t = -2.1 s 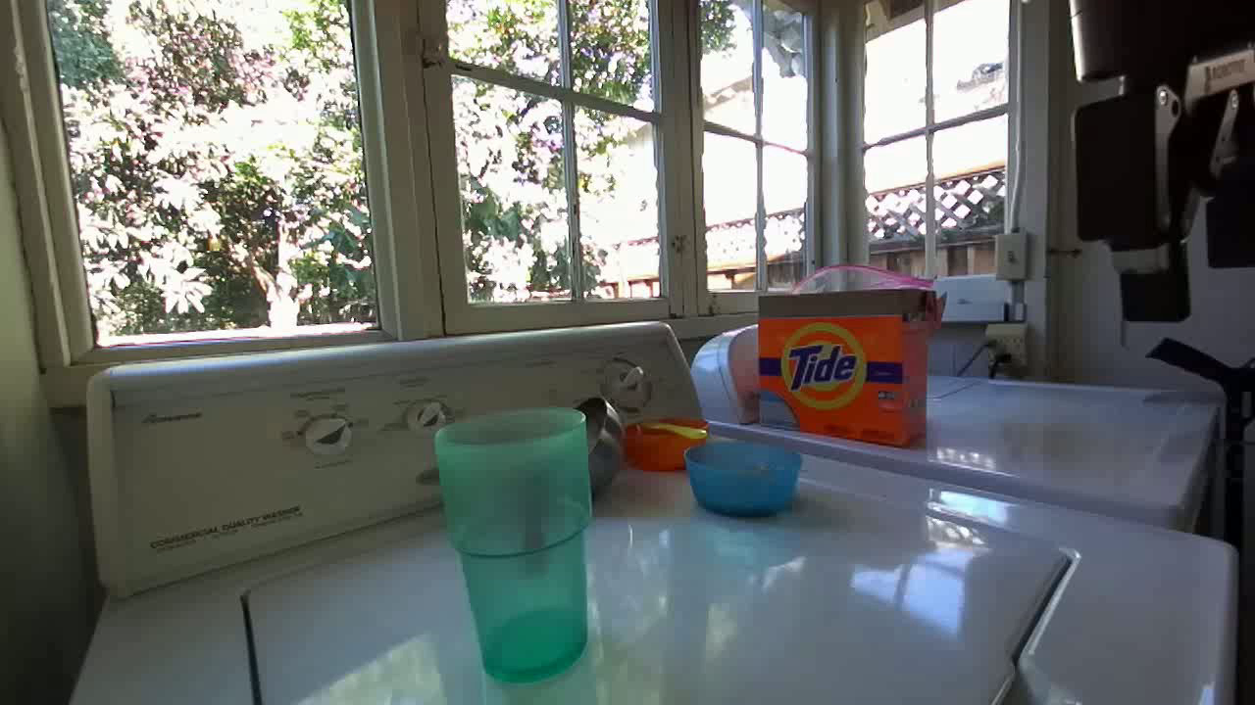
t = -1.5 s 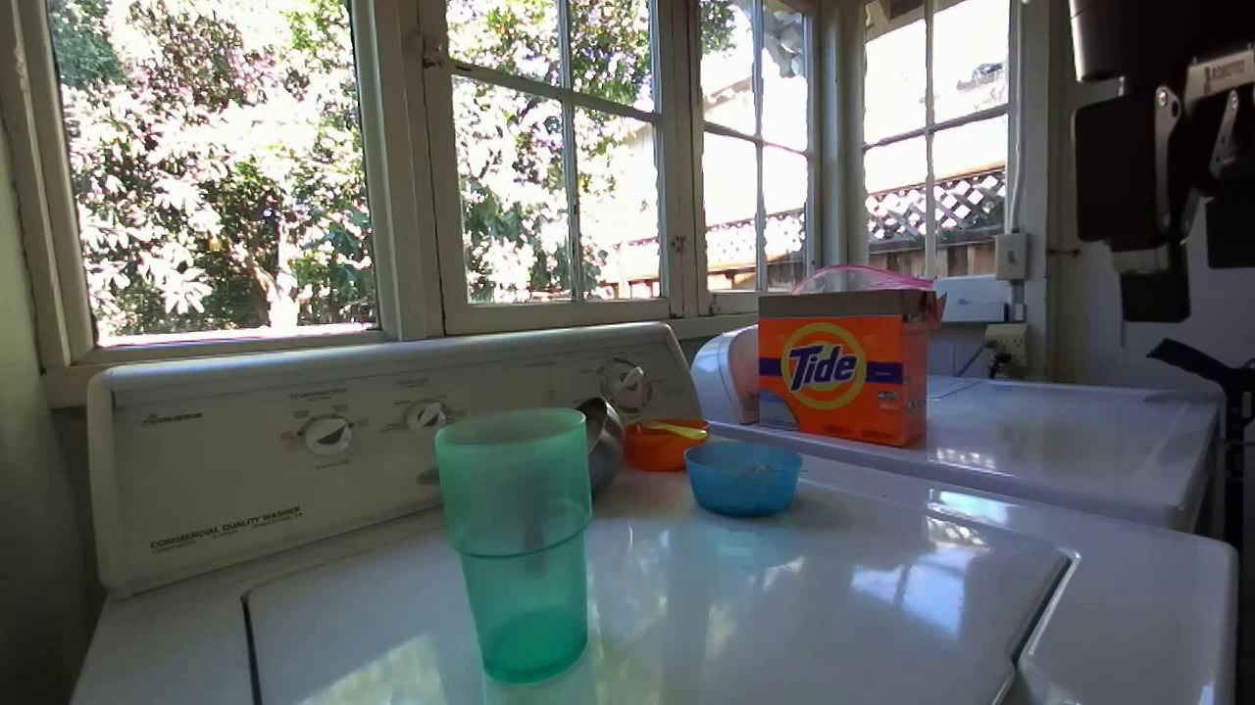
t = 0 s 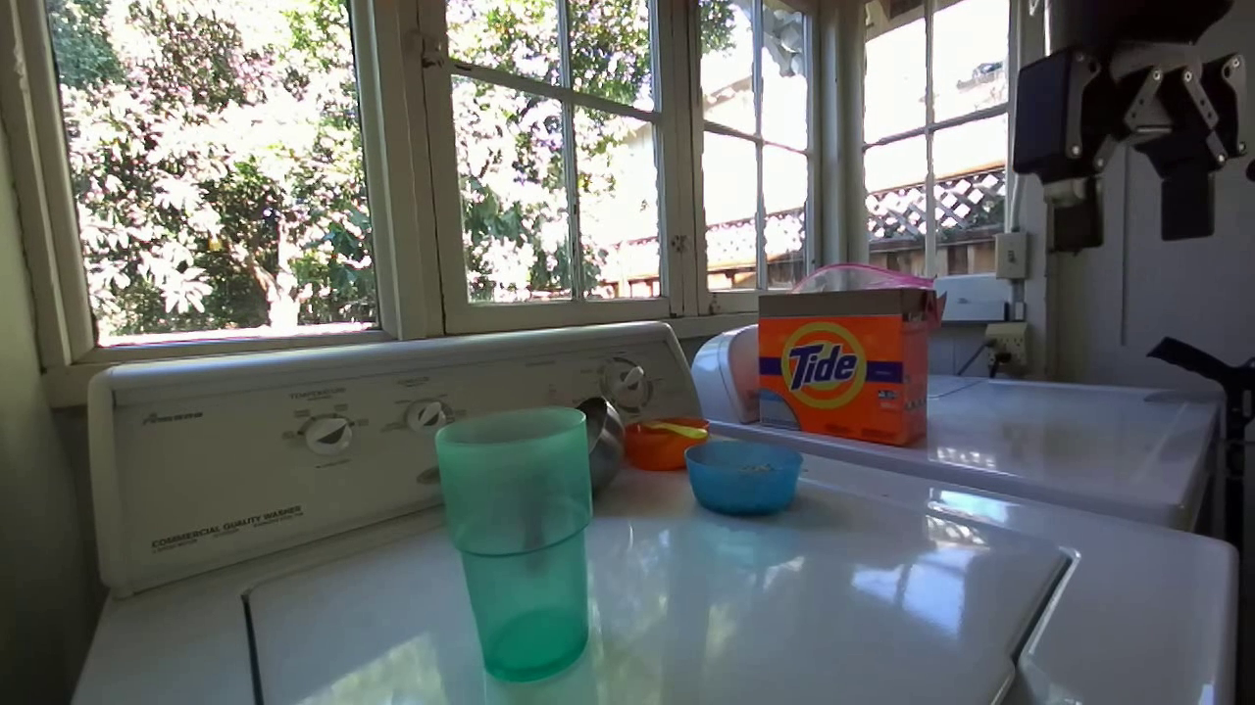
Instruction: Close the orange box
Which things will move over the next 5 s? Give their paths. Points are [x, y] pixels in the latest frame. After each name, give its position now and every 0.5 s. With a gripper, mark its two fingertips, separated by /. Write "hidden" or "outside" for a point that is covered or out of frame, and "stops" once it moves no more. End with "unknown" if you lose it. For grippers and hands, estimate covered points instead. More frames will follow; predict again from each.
gripper: [1182, 242]/[1084, 253] [1091, 247]/[984, 236] [1047, 242]/[938, 227] [1032, 247]/[941, 228] [992, 261]/[926, 238] [981, 258]/[928, 235] [1001, 290]/[944, 265] [992, 324]/[941, 297] [980, 322]/[931, 293] [982, 332]/[934, 301] [964, 327]/[920, 295]

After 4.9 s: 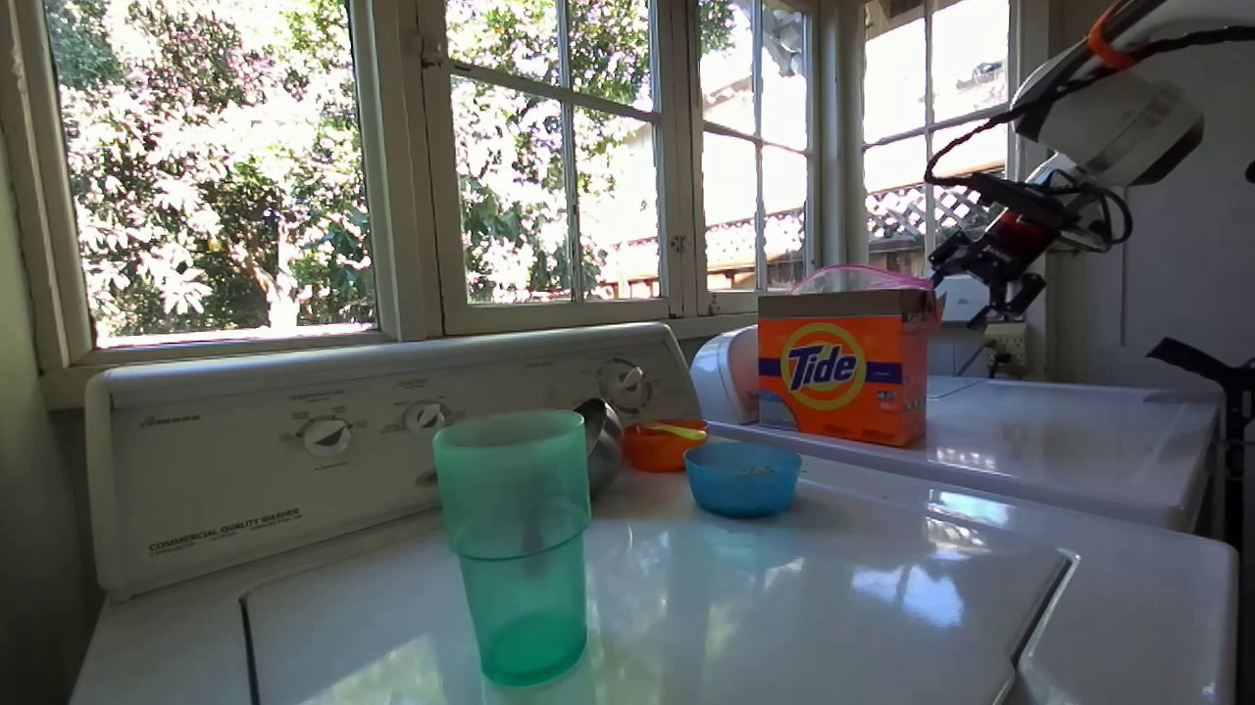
gripper: [970, 329]/[925, 297] [944, 318]/[910, 283] [940, 319]/[915, 283] [935, 298]/[915, 260] [939, 255]/[919, 211] [945, 234]/[919, 183] [973, 251]/[936, 203] [961, 307]/[918, 266] [949, 309]/[911, 269] [931, 326]/[900, 290] [915, 312]/[894, 275]

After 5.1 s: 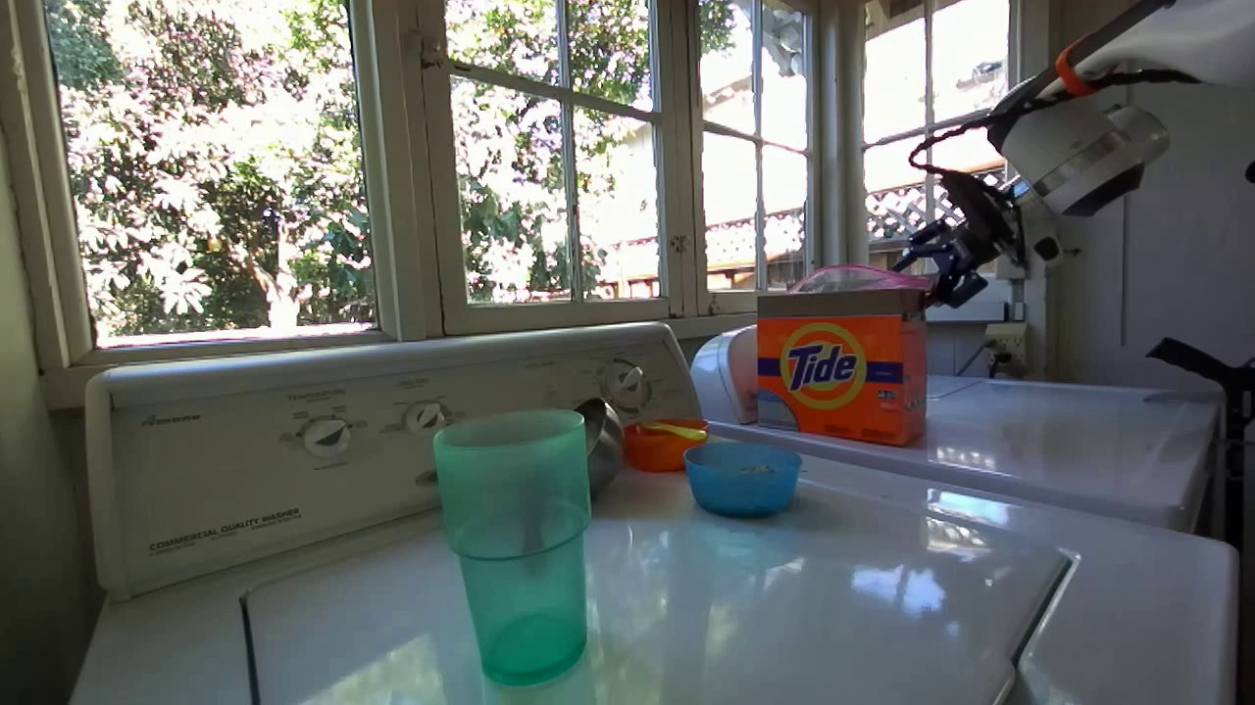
gripper: [914, 309]/[894, 272] [917, 275]/[901, 233] [937, 255]/[914, 209] [932, 273]/[901, 230] [944, 334]/[903, 301] [921, 327]/[896, 293] [915, 315]/[893, 279] [913, 277]/[889, 233] [912, 257]/[889, 209] [897, 270]/[867, 223] [895, 292]/[853, 251]

